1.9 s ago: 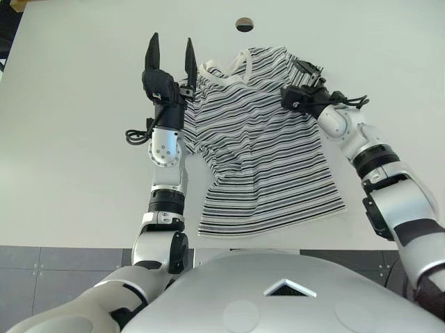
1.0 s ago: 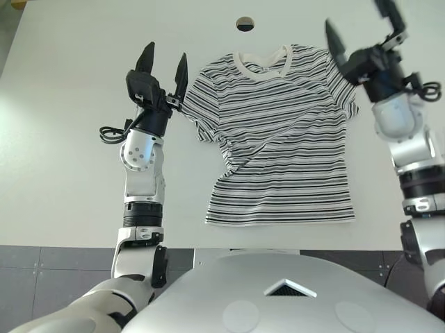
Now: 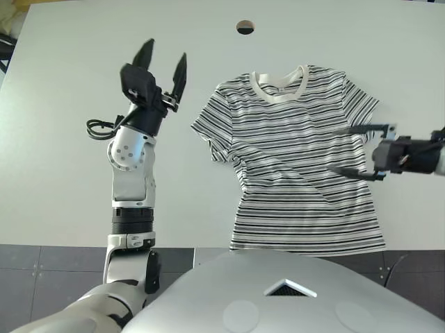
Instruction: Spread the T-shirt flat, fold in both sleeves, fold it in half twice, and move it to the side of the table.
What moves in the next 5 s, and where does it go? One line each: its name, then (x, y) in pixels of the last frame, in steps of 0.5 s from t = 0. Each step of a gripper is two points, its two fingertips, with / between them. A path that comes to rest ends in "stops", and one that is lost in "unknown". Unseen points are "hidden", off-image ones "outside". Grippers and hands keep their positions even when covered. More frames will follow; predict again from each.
black and white striped T-shirt: (296, 159) (296, 159) (296, 159) (296, 159) (289, 157) (272, 151) (260, 147) (263, 149) stops
left gripper: (153, 38)/(185, 53) (182, 100)/(205, 105) (194, 124)/(210, 126) (197, 125)/(206, 126) (194, 121)/(198, 123) (178, 107)/(182, 108) (171, 94)/(175, 95) (201, 89)/(206, 89) (222, 83)/(230, 82) (194, 29)/(215, 28) (182, 20)/(205, 18)
right gripper: (326, 168)/(332, 133) (323, 165)/(329, 130) (320, 164)/(326, 127) (318, 161)/(324, 125) (314, 158)/(320, 122) (307, 157)/(313, 120) (301, 156)/(307, 119) (302, 149)/(311, 113) (313, 114)/(330, 82) (335, 89)/(354, 77) (338, 91)/(354, 85)

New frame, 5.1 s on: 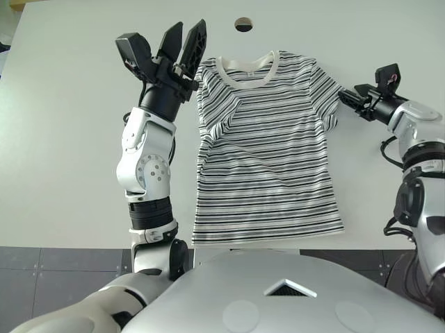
left gripper: (181, 22)/(204, 19) (182, 29)/(203, 25) (183, 33)/(203, 28) (183, 32)/(202, 27) (182, 31)/(200, 25) (184, 36)/(202, 32) (183, 93)/(200, 110) (188, 187)/(184, 202) (203, 219)/(191, 233) (209, 230)/(201, 237) (207, 230)/(204, 232)
right gripper: (338, 92)/(353, 87) (338, 90)/(345, 90) (339, 82)/(342, 83) (315, 85)/(319, 85) (285, 91)/(290, 90) (283, 102)/(288, 96) (320, 156)/(324, 145) (351, 211)/(348, 201) (341, 230)/(334, 216) (330, 233)/(324, 224) (327, 234)/(322, 228)

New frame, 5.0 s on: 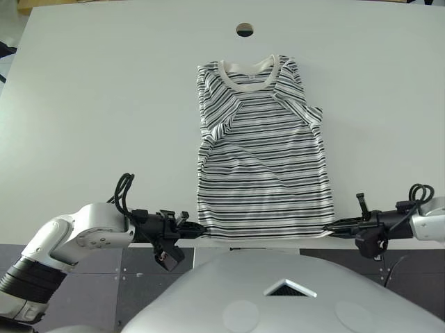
black and white striped T-shirt: (261, 152) (263, 164) (260, 140) (257, 117) (257, 112) (258, 113) (259, 115) (277, 157) stops
left gripper: (207, 230)/(204, 232) (204, 245)/(200, 249) (192, 161)/(192, 165) (181, 77)/(184, 81) (183, 54)/(189, 61) (212, 48)/(222, 67) (230, 113)/(227, 117) (270, 124)/(265, 128) (280, 93)/(276, 103) (200, 186)/(198, 207) (216, 200)/(213, 219)
right gripper: (327, 234)/(322, 228) (334, 241)/(331, 233) (325, 165)/(325, 158) (316, 89)/(318, 82) (308, 73)/(314, 62) (297, 53)/(309, 30) (289, 118)/(286, 100) (268, 197)/(257, 182) (291, 170)/(286, 147) (337, 203)/(337, 176) (334, 200)/(331, 176)

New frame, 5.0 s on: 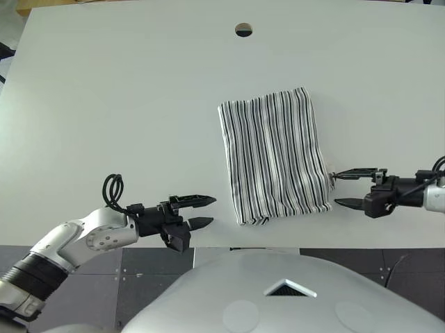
black and white striped T-shirt: (277, 157) (277, 157) (276, 157) (274, 157) (274, 157) (270, 182) (270, 176) (270, 157) (270, 153) (270, 150) (318, 131)
left gripper: (216, 200)/(213, 219) (231, 196)/(228, 215) (241, 197)/(236, 212) (247, 200)/(241, 210) (250, 199)/(245, 205) (236, 224)/(230, 229) (238, 192)/(234, 200) (221, 137)/(220, 145) (203, 113)/(207, 118) (186, 88)/(194, 92) (183, 81)/(191, 84)
right gripper: (334, 200)/(331, 176) (327, 196)/(321, 171) (322, 192)/(313, 173) (319, 190)/(307, 181) (318, 189)/(307, 182) (322, 215)/(314, 206) (323, 198)/(315, 186) (315, 154)/(314, 143) (301, 119)/(307, 104) (288, 85)/(300, 65) (322, 101)/(326, 86)

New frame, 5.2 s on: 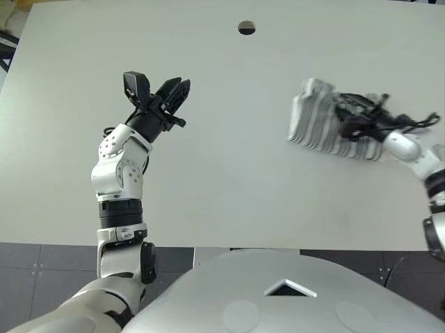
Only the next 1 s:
black and white striped T-shirt: (337, 123) (408, 123) (410, 122)
left gripper: (181, 78)/(190, 80) (167, 76)/(176, 77) outside
right gripper: (335, 108)/(337, 95) (420, 114)/(423, 103) outside

